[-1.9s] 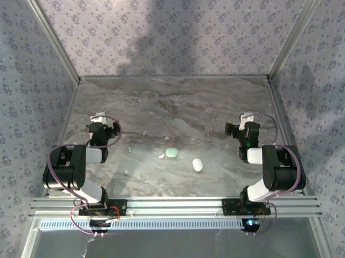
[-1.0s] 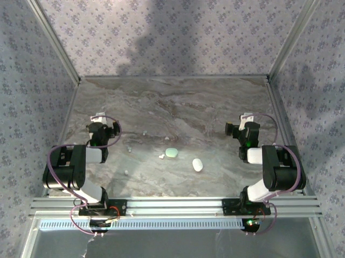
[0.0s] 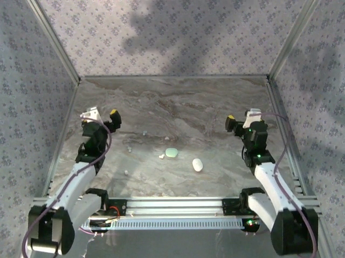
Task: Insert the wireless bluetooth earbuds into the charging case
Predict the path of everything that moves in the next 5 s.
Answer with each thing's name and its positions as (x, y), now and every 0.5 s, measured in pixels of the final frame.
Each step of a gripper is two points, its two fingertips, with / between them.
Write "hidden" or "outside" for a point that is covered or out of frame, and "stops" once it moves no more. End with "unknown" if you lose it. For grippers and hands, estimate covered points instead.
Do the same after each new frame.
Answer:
white charging case: (197, 165) (197, 165) (197, 165) (197, 165) (197, 165) (197, 165) (197, 164) (198, 163) (198, 157) (197, 151) (195, 149)
robot's left gripper: (94, 117)/(113, 111) (116, 124)/(133, 121) (111, 134)/(127, 128) (121, 135)/(136, 130) (123, 136)/(138, 131) (124, 135)/(139, 131) (125, 136)/(140, 131) (126, 136)/(141, 132) (152, 138)/(163, 138) (182, 148)/(184, 148) (185, 150)/(189, 151)
robot's right gripper: (231, 116)/(251, 118) (228, 127)/(245, 133) (202, 147)/(217, 147) (195, 161)/(209, 157) (194, 163)/(207, 159) (193, 164)/(207, 159) (194, 164)/(205, 160) (195, 164)/(202, 162) (195, 155)/(202, 154) (196, 149)/(201, 150) (194, 147)/(199, 148)

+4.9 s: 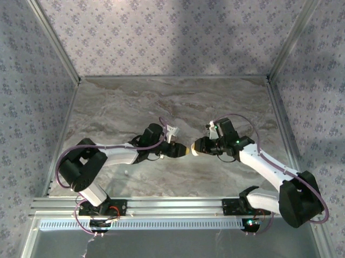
white charging case: (195, 149) (193, 148) (192, 146) (192, 146) (192, 145) (191, 145) (191, 143) (192, 144) (190, 147) (189, 150) (188, 153)
robot's left gripper: (185, 150)/(189, 151) (185, 150)/(190, 151) (183, 148)/(187, 148) (182, 146)/(187, 146) (183, 145)/(188, 146) (182, 146)/(188, 147) (181, 145)/(187, 146) (176, 145)/(183, 144) (181, 144)/(181, 144) (187, 149)/(187, 149) (187, 152)/(188, 152)
robot's right gripper: (194, 147)/(199, 148) (192, 145)/(196, 147) (191, 144)/(195, 146) (194, 143)/(197, 145) (192, 142)/(195, 143) (190, 142)/(193, 144) (192, 141)/(195, 143) (194, 141)/(196, 143) (193, 143)/(195, 146) (190, 145)/(192, 147) (189, 147)/(191, 150)

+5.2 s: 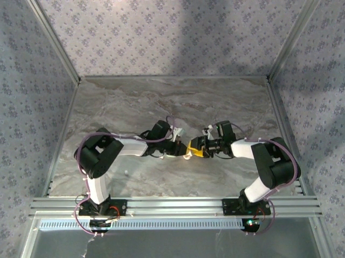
robot's left gripper: (188, 152)/(188, 152) (188, 153)/(189, 153) (185, 151)/(189, 151) (160, 134)/(173, 135) (150, 135)/(165, 136) (147, 131)/(163, 133) (147, 133)/(162, 134) (147, 133)/(162, 135) (137, 131)/(153, 131) (128, 133)/(141, 128) (128, 133)/(141, 128)
robot's right gripper: (188, 147)/(192, 151) (188, 146)/(195, 152) (192, 148)/(202, 154) (189, 157)/(206, 156) (188, 157)/(207, 153) (193, 156)/(212, 152) (198, 154)/(217, 149) (198, 151)/(217, 147) (182, 151)/(197, 146) (167, 163)/(171, 161) (166, 158)/(169, 157)

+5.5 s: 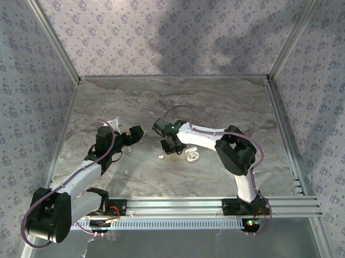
robot's left gripper: (128, 133)/(141, 128) (128, 132)/(141, 128) (129, 133)/(142, 129) (132, 130)/(147, 132) stops
robot's right gripper: (170, 151)/(174, 149) (166, 152)/(173, 151) (165, 154)/(172, 155) (161, 152)/(167, 154) (162, 154)/(167, 156) (161, 155)/(165, 157) (161, 155)/(165, 156) (161, 155)/(164, 156) (162, 154)/(165, 155) (172, 154)/(175, 155) (191, 156)/(195, 157)

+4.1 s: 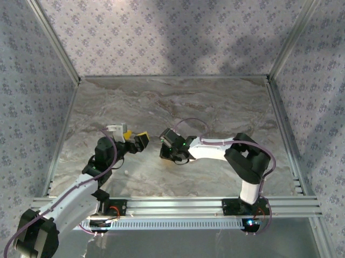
robot's left gripper: (132, 132)/(147, 133) (133, 133)/(148, 134) (133, 133)/(148, 134) (133, 133)/(148, 134) (133, 133)/(148, 134) (133, 133)/(148, 134) (133, 133)/(148, 134) (142, 135)/(156, 140) (149, 134)/(164, 138) (145, 149)/(160, 147) (127, 166)/(144, 159)
robot's right gripper: (163, 154)/(166, 155) (174, 155)/(178, 155) (192, 156)/(195, 156) (192, 157)/(196, 157) (190, 156)/(194, 156) (189, 157)/(194, 156) (188, 156)/(193, 156) (195, 149)/(201, 149) (208, 148)/(222, 151) (205, 158)/(220, 161) (199, 151)/(214, 152)

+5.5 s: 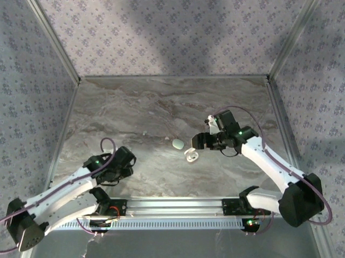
white earbud: hidden hidden hidden hidden hidden hidden hidden hidden hidden (164, 139) (168, 132)
robot's left gripper: (118, 173)/(128, 170) (122, 171)/(129, 170) (125, 172)/(130, 171) (125, 172)/(130, 171) (124, 173)/(129, 172) (125, 173)/(129, 173) (125, 174)/(127, 173) (127, 169)/(129, 169) (149, 153)/(151, 153) (163, 140)/(164, 139) (166, 134)/(167, 133)
robot's right gripper: (193, 144)/(205, 145) (193, 141)/(205, 141) (194, 141)/(205, 141) (194, 142)/(205, 142) (194, 142)/(205, 142) (194, 142)/(205, 142) (194, 142)/(205, 142) (194, 142)/(205, 142) (195, 138)/(206, 140) (199, 132)/(206, 137) (188, 124)/(192, 130)

